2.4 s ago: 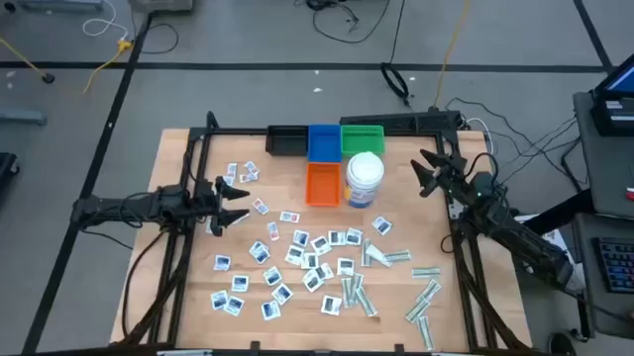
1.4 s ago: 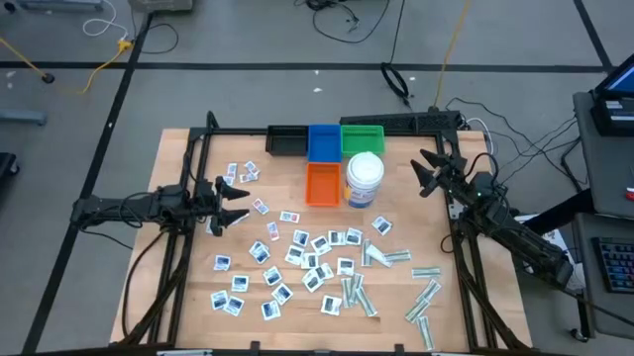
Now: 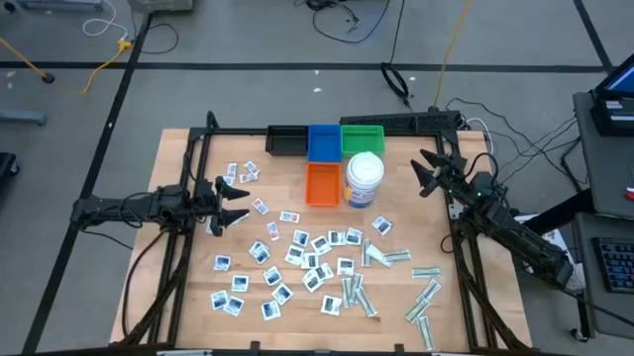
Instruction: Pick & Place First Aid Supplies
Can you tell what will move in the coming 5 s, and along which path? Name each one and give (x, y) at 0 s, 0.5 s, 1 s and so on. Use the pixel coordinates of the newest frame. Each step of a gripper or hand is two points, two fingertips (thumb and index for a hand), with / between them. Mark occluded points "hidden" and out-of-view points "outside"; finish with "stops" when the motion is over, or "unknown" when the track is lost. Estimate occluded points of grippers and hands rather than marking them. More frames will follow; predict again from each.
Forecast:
robot's right gripper: (413, 159)/(421, 150) (413, 159)/(422, 150) (414, 159)/(421, 151) (414, 151)/(424, 143) (412, 154)/(422, 143) (421, 190)/(430, 178) (419, 204)/(425, 190) (420, 228)/(420, 210) (425, 252)/(419, 232) (416, 258)/(411, 239) (407, 263)/(404, 245)

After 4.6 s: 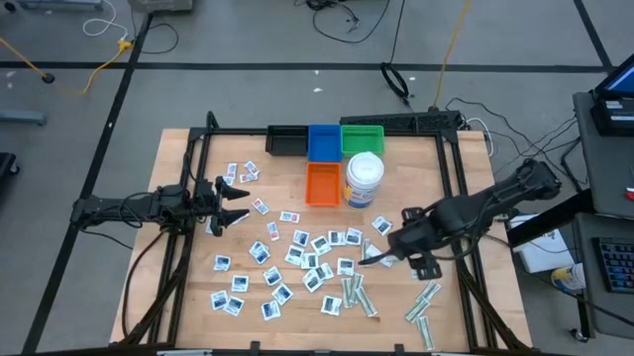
green wrapped bandage: (397, 256) hidden hidden hidden hidden hidden hidden hidden (416, 184) (409, 162) (387, 137)
robot's right gripper: (413, 260)/(409, 240) (406, 260)/(403, 242) (400, 260)/(397, 243) (396, 257)/(395, 249) (395, 253)/(395, 253) (403, 243)/(403, 243) (407, 232)/(407, 232) (413, 202)/(413, 202) (422, 181)/(422, 181) (411, 162)/(411, 162) (386, 128)/(386, 128)

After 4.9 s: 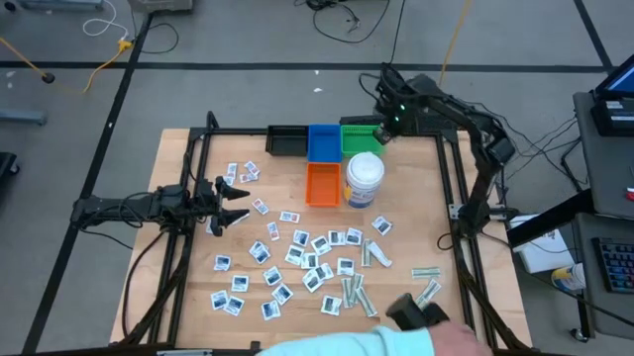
green wrapped bandage: (390, 136) (375, 138) (367, 141) stops
human hand: (466, 354)/(490, 352) (432, 354)/(455, 341) (419, 354)/(443, 338) outside outside outside outside outside outside outside outside
robot's right gripper: (391, 134)/(391, 134) (376, 131)/(376, 131) (370, 135)/(372, 134) (369, 135)/(375, 130) (382, 125)/(389, 122) (395, 147)/(403, 145) (405, 181)/(413, 179) (410, 206)/(418, 203) (415, 231)/(419, 223) (424, 257)/(424, 248) (418, 273)/(417, 263)

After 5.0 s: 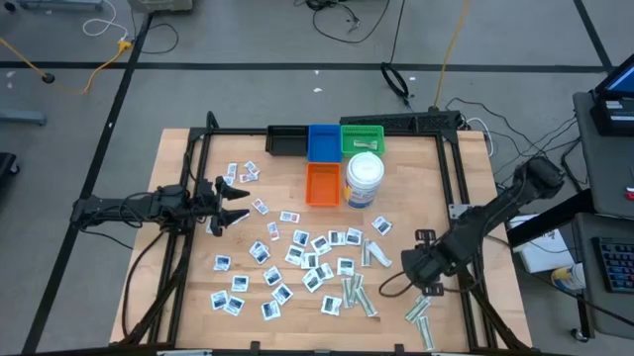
green wrapped bandage: hidden hidden hidden hidden hidden hidden (420, 200) (414, 185) (392, 148) (370, 139) (365, 140)
human hand: outside outside outside outside outside outside outside outside (461, 354)/(485, 354) (420, 354)/(453, 344) (409, 354)/(445, 345)
robot's right gripper: (418, 273)/(417, 263) (422, 278)/(421, 270) (418, 276)/(418, 276) (416, 265)/(416, 265) (430, 248)/(430, 248) (420, 227)/(420, 227) (416, 201)/(416, 201) (413, 183)/(413, 183) (389, 144)/(389, 144) (366, 130)/(366, 130) (362, 135)/(364, 134)

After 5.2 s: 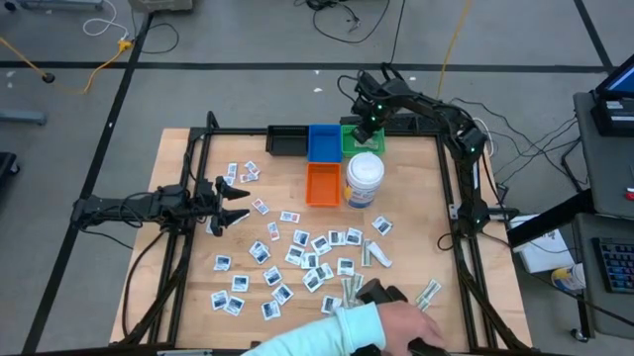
human hand: (408, 354)/(445, 347) (426, 354)/(462, 353) (451, 354)/(478, 353) outside outside outside outside outside outside outside outside
robot's right gripper: (361, 136)/(366, 132) (374, 124)/(384, 119) (394, 135)/(406, 133) (405, 165)/(417, 165) (408, 196)/(421, 197) (407, 221)/(419, 218) (413, 245)/(425, 240) (418, 265)/(430, 261) (421, 285)/(433, 283) (421, 288)/(431, 286) (425, 281)/(426, 281)

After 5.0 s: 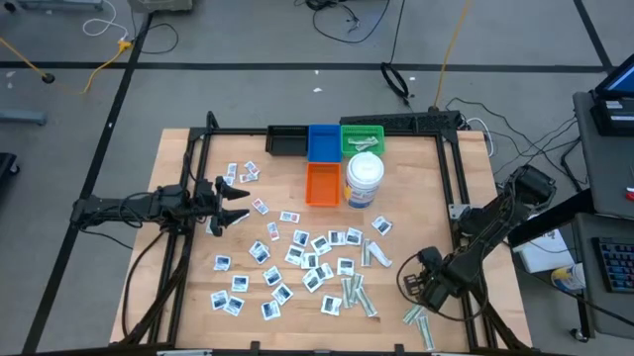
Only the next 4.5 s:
green wrapped bandage: hidden hidden (428, 258) (422, 239) (416, 209) (418, 182) (402, 151) (377, 133) (373, 137) (371, 143)
human hand: outside outside outside outside outside outside outside (432, 353)/(464, 345) (423, 351)/(452, 338) (432, 353)/(461, 342)
robot's right gripper: (425, 281)/(426, 281) (420, 273)/(420, 273) (425, 257)/(425, 257) (414, 239)/(414, 239) (412, 204)/(412, 204) (419, 182)/(419, 182) (399, 148)/(399, 148) (375, 129)/(375, 129) (369, 134)/(371, 133) (367, 130)/(375, 128)

